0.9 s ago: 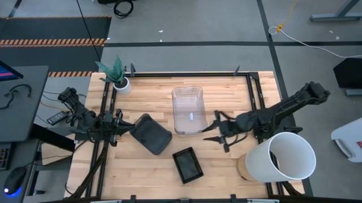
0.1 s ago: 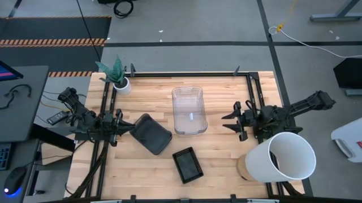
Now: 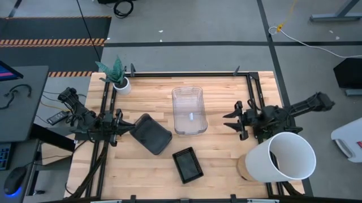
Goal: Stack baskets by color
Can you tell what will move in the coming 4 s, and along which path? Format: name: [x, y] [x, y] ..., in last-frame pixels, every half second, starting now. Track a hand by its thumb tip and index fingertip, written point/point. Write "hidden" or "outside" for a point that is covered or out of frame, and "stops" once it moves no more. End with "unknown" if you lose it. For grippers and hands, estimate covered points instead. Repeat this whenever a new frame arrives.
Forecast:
human hand: outside outside outside outside outside outside [1, 195]/[12, 180] [1, 183]/[11, 171] [1, 185]/[13, 171]

